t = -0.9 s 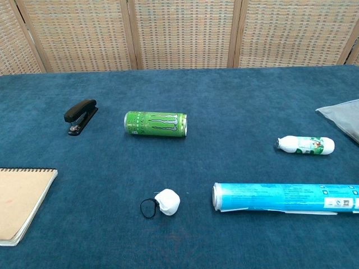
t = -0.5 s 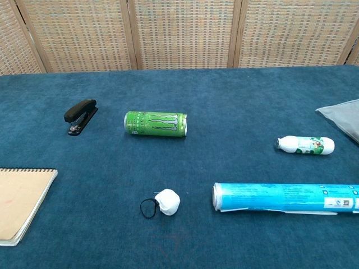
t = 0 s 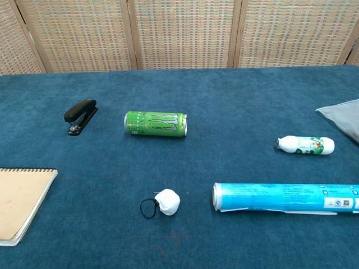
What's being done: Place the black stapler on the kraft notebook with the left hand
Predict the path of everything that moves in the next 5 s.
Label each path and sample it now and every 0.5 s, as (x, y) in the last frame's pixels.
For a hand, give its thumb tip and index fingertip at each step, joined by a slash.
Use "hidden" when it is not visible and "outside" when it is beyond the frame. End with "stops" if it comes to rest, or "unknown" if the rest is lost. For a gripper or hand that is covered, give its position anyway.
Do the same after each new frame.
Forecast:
black stapler: (81, 116) (81, 116) (81, 116) (81, 116) (81, 116) (81, 116) (82, 116) (87, 114) (83, 105) (54, 116) hidden
left robot hand: outside outside (0, 84)/(17, 52) (23, 100)/(57, 69) (47, 111)/(85, 86) (60, 118)/(96, 98) (70, 121)/(96, 108) (83, 117)/(94, 110) (81, 108)/(88, 102) (50, 120)/(60, 108) outside

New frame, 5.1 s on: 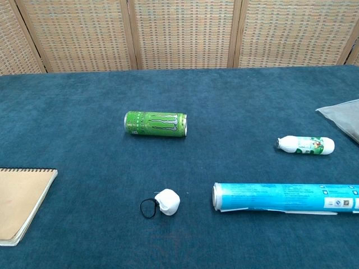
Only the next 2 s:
black stapler: hidden (1, 202) (1, 210) stops
left robot hand: outside (0, 192)/(0, 180) (0, 191)/(0, 175) (0, 174)/(0, 149) outside

